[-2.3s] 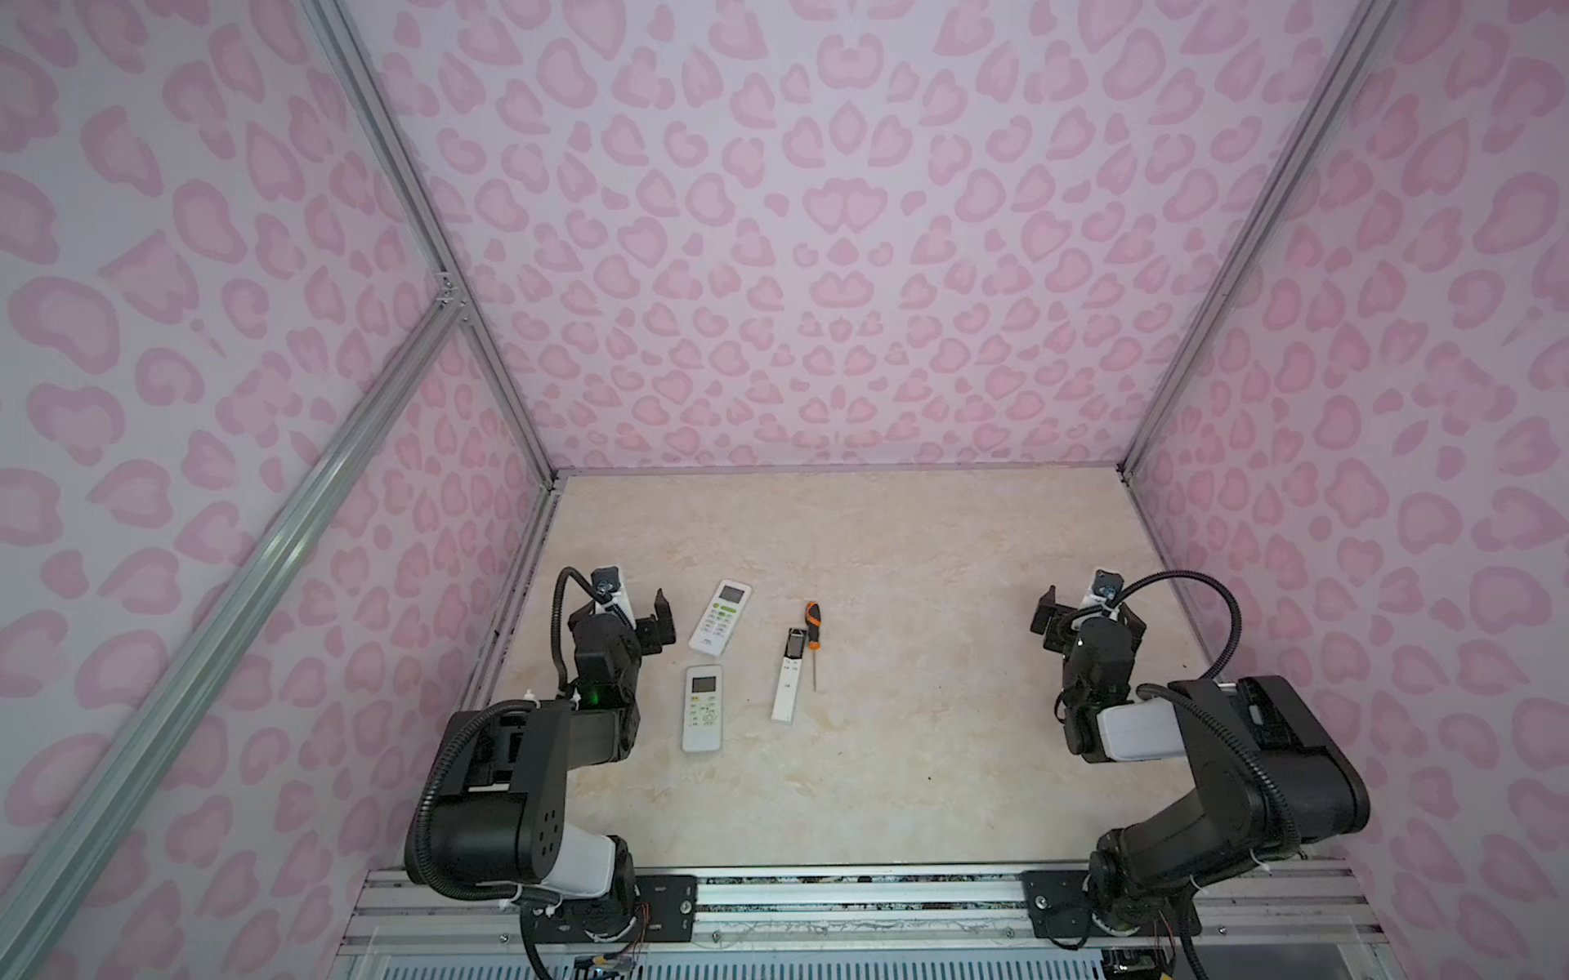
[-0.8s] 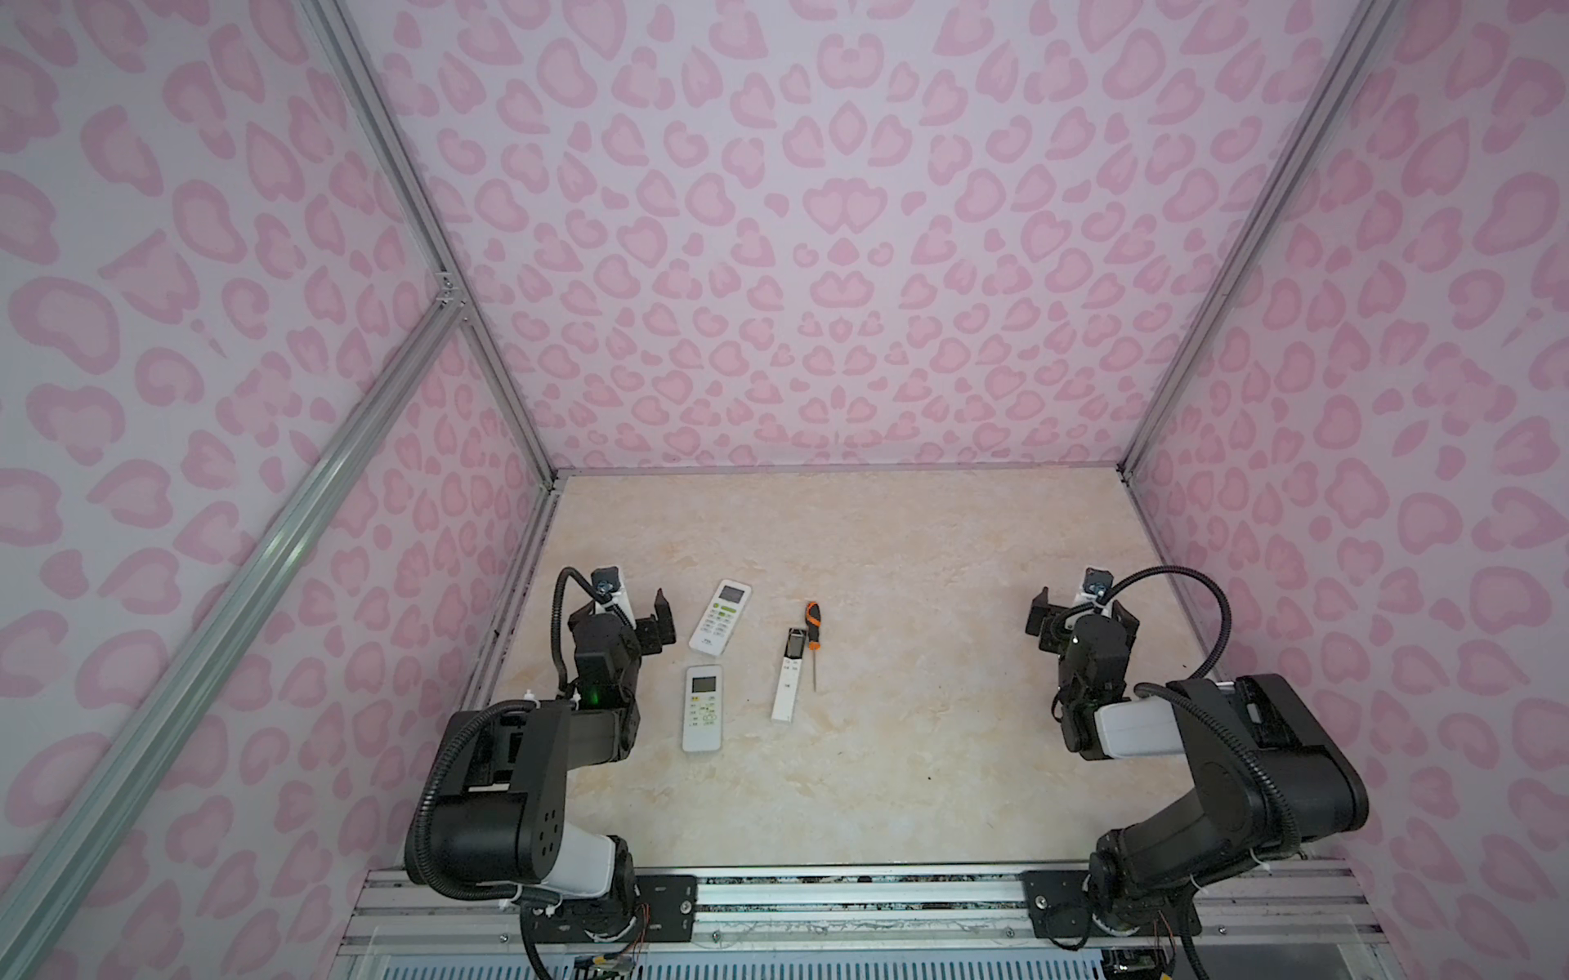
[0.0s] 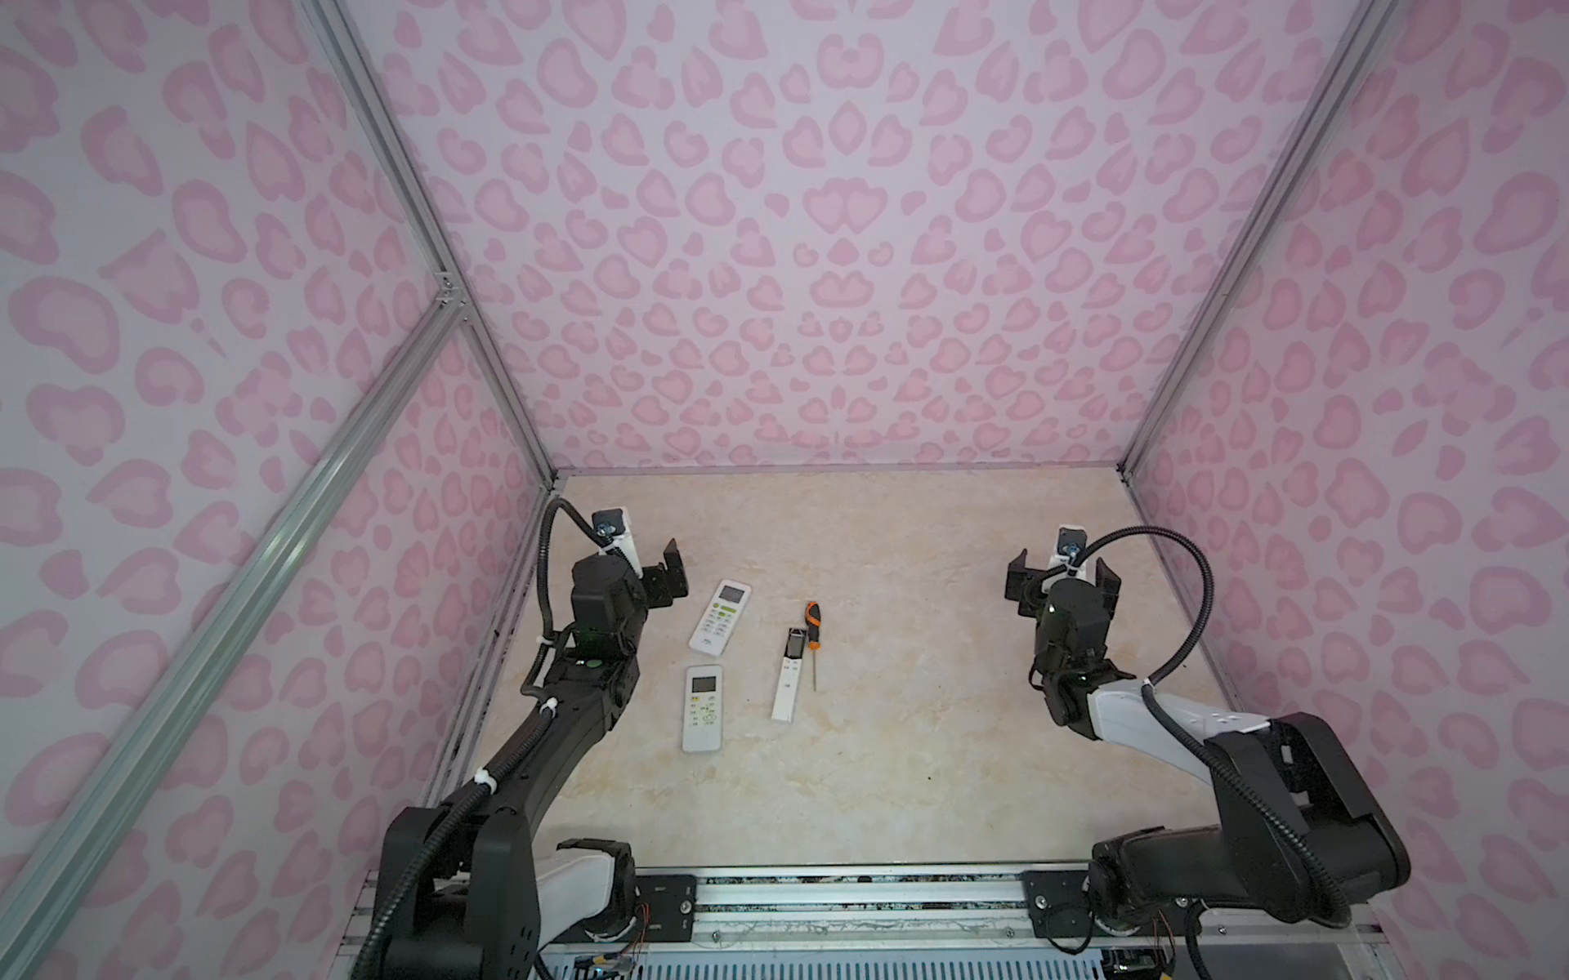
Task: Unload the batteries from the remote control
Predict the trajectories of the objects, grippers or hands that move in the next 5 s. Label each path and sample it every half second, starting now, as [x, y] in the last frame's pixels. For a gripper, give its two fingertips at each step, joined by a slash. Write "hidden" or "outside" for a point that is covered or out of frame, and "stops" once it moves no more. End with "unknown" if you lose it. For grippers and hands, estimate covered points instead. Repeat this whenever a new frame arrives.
slim white remote control: [789, 674] [789, 674] [790, 673] [795, 668] [842, 660] [876, 658] [888, 657] [901, 646] [933, 636] [935, 631] [929, 620]
robot's left gripper: [614, 550]/[675, 544] [737, 652]/[782, 659] [773, 673]/[809, 680] [787, 668]/[803, 671] [828, 658]/[844, 662] [891, 671]/[905, 674] [884, 658]/[899, 659] [898, 641]/[913, 644] [928, 644]/[941, 647] [932, 633]/[944, 634] [935, 629]/[946, 628]
robot's right gripper: [1028, 553]/[1096, 562] [956, 584]/[1004, 588] [916, 616]/[955, 620] [930, 607]/[965, 615] [949, 587]/[975, 598] [942, 616]/[956, 623] [941, 618]/[953, 624] [963, 584]/[973, 589] [949, 567]/[949, 568] [933, 560]/[933, 561] [938, 556]/[938, 558]

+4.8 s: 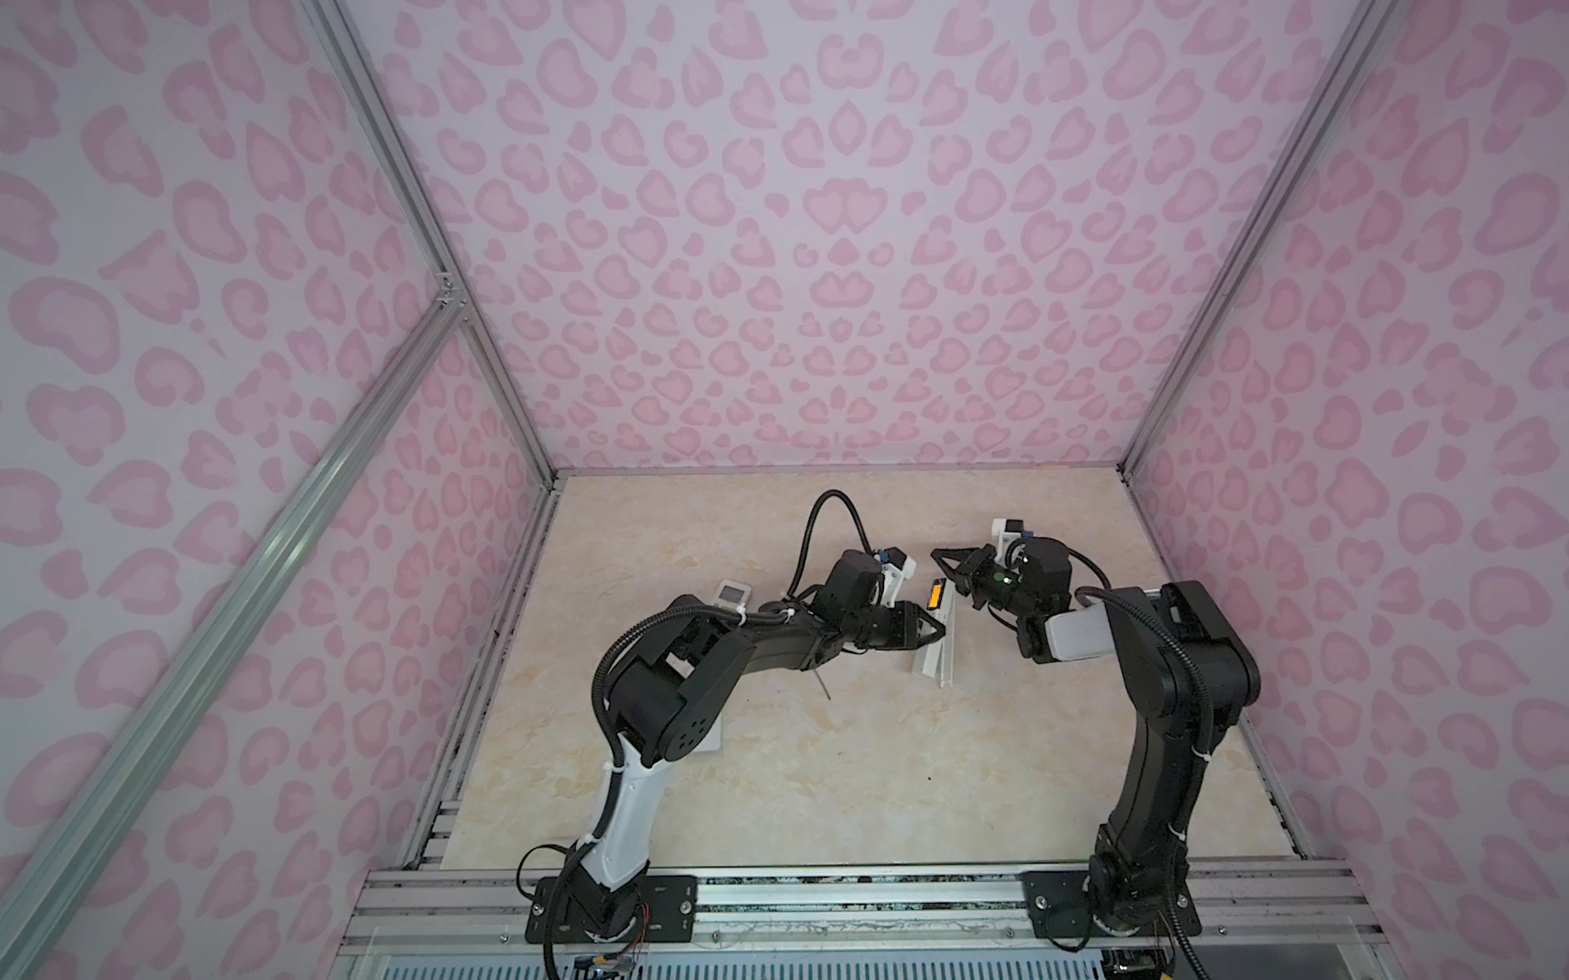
slim white remote control: [932, 627] [927, 612] [924, 554] [932, 545] [929, 546] [918, 551] [901, 572] hidden hidden [875, 649] [875, 649]
robot's left gripper: [934, 631]/[946, 630] [926, 618]/[937, 616] [922, 556]/[932, 558] [932, 545]/[939, 552] [933, 547]/[939, 555] [910, 540]/[924, 555] [801, 561]/[834, 570] [749, 648]/[786, 646] [780, 663]/[814, 660] [785, 653]/[810, 651] [789, 651]/[795, 651]
robot's right gripper: [931, 554]/[932, 555] [965, 534]/[968, 545] [979, 550]/[990, 552] [937, 576]/[942, 558] [909, 584]/[907, 569] [902, 573]/[899, 568] [888, 592]/[898, 591] [886, 678]/[897, 671] [887, 682]/[909, 668] [893, 660]/[919, 650] [885, 632]/[908, 633]

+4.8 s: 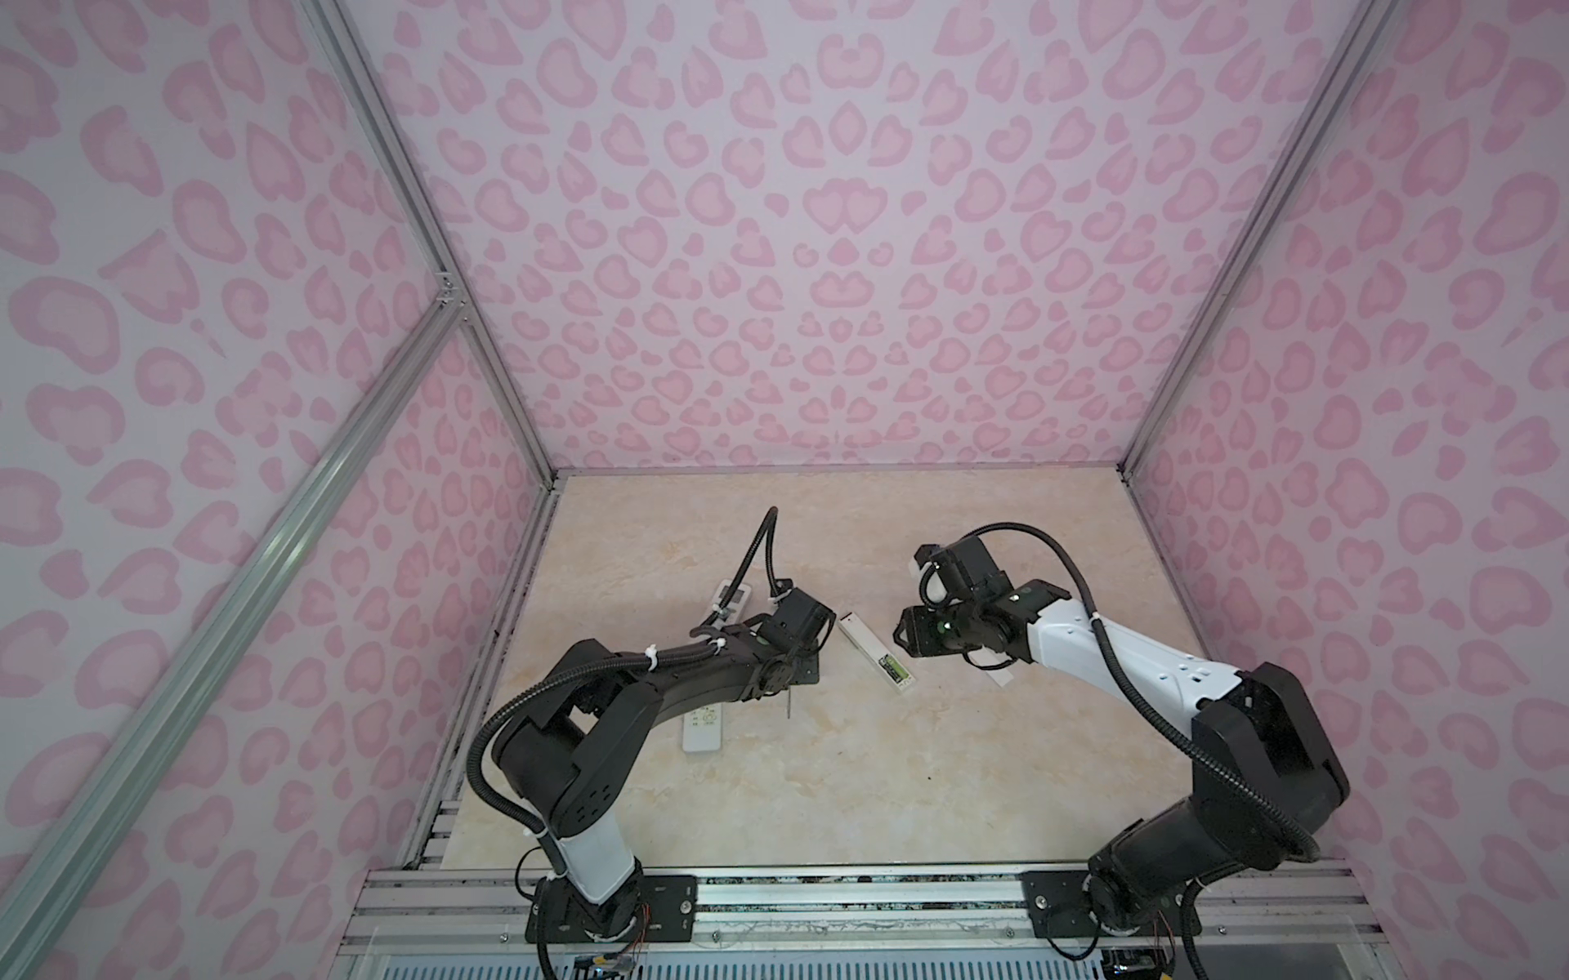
orange and black screwdriver: [792, 671] [812, 664] [830, 656] [841, 646] [862, 621] [868, 612] [871, 610] [874, 608] [883, 608] [900, 603] [905, 600]
robot's left gripper: [790, 657]/[794, 657] [804, 640]/[811, 641] [838, 644]/[845, 647] [836, 634]/[857, 643] [804, 626]/[829, 637] [835, 641]/[852, 655] [860, 643]/[866, 648] [868, 644]/[869, 644] [884, 648]/[885, 649] [857, 618]/[874, 636] [876, 618]/[903, 643]
robot's right gripper: [895, 639]/[919, 636] [857, 617]/[876, 620] [820, 617]/[838, 620] [833, 605]/[839, 606] [854, 575]/[861, 574] [853, 578]/[860, 576] [862, 577]/[869, 576] [867, 572]/[874, 573] [871, 577]/[876, 570] [888, 556]/[896, 556] [895, 556]/[904, 558]

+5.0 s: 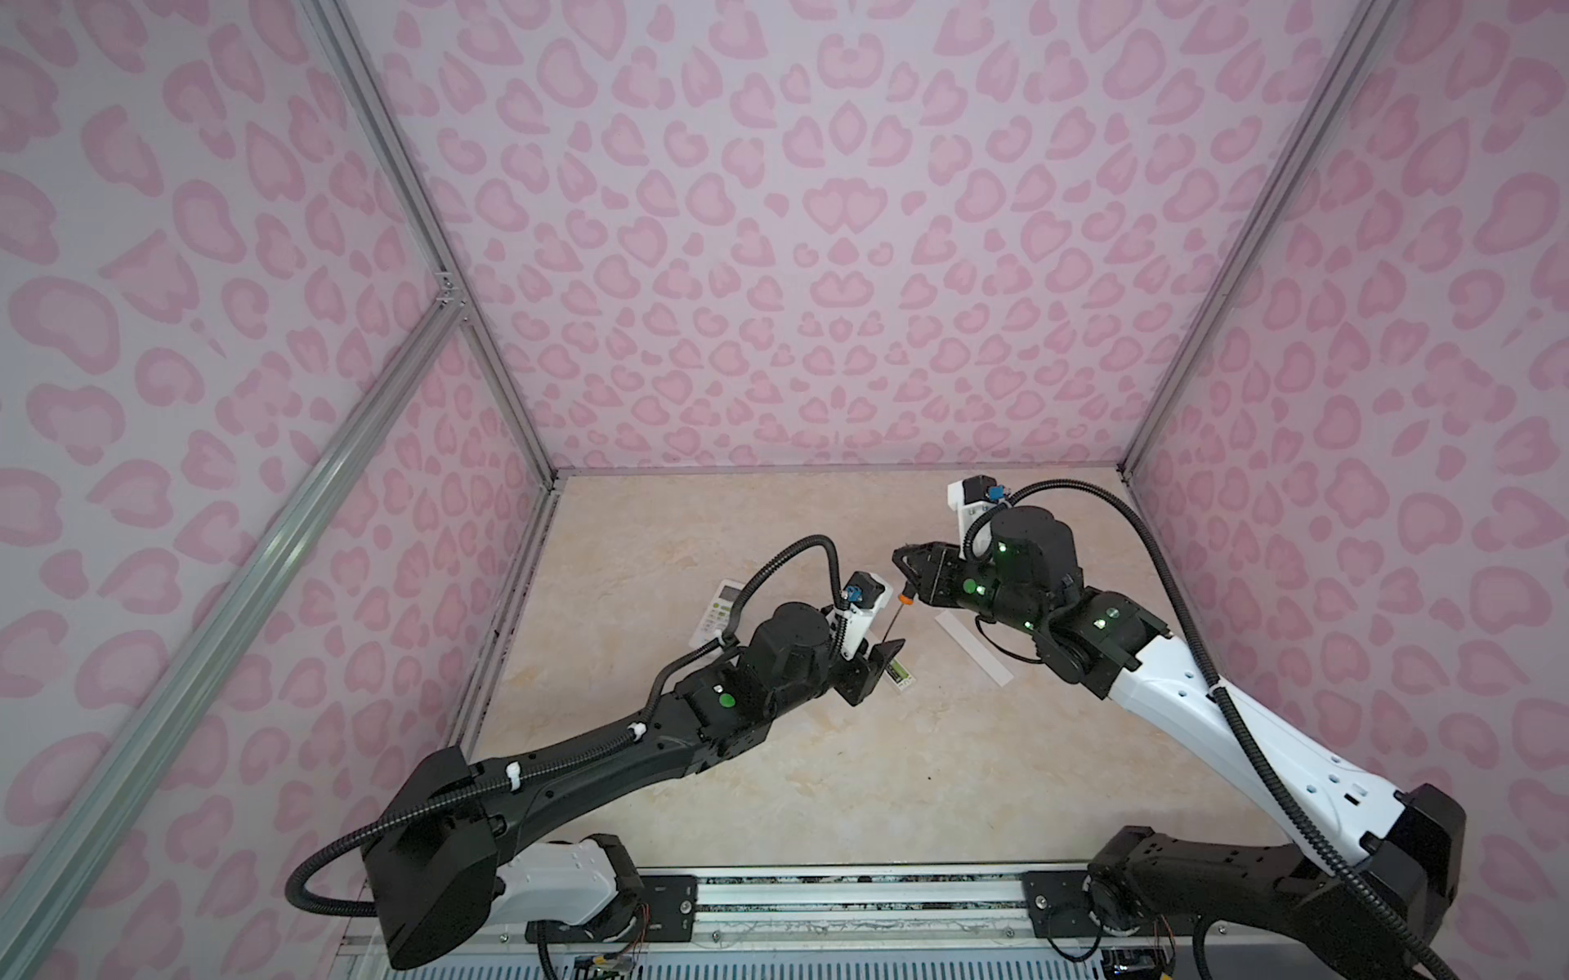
robot's left gripper: [876, 618]/[903, 643] [887, 629]/[889, 630] [895, 633]/[896, 634] [892, 631]/[901, 641] [819, 626]/[845, 629] [855, 645]/[867, 642] [868, 638]/[878, 635] [856, 656]/[866, 653] [865, 661]/[874, 657] stops
robot's right gripper: [895, 556]/[904, 558] [892, 557]/[919, 561] [884, 563]/[898, 562] [887, 565]/[894, 564] [902, 575]/[913, 572] [894, 591]/[905, 588] stops

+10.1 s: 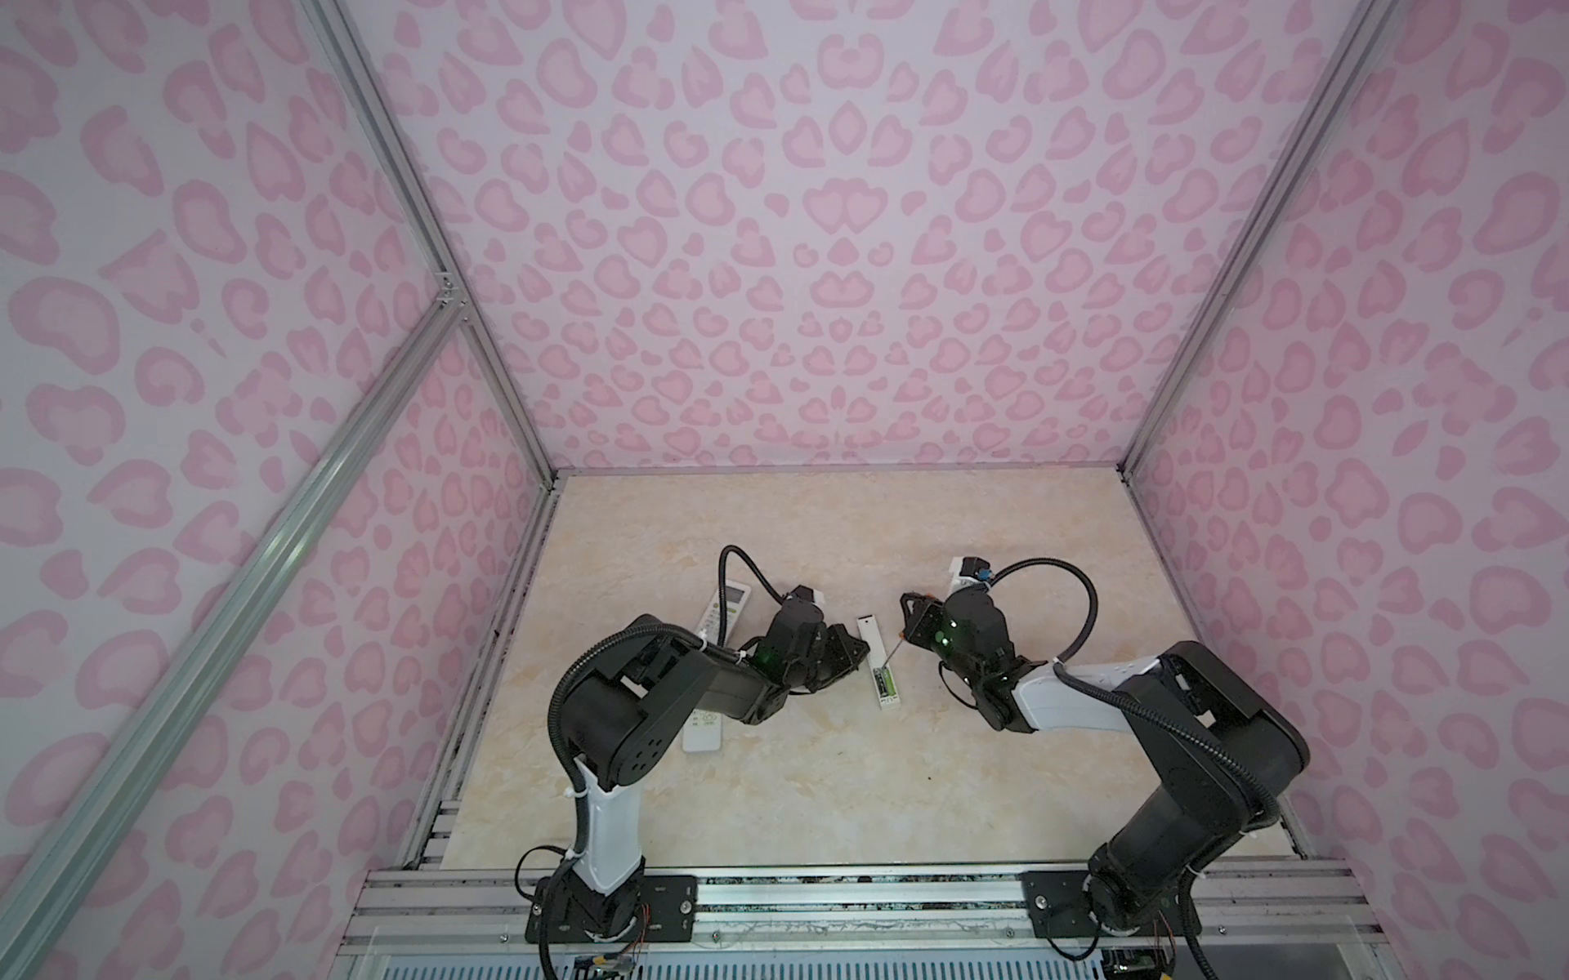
robot's left gripper: [865, 651]/[868, 649] [863, 656]/[870, 652] [866, 655]/[873, 651] [866, 655]/[873, 651] [860, 649]/[871, 643] [861, 681]/[870, 677] [867, 691]/[873, 689] [866, 696]/[869, 694] [865, 695]/[868, 694] [851, 695]/[858, 692] [862, 687]/[872, 683]

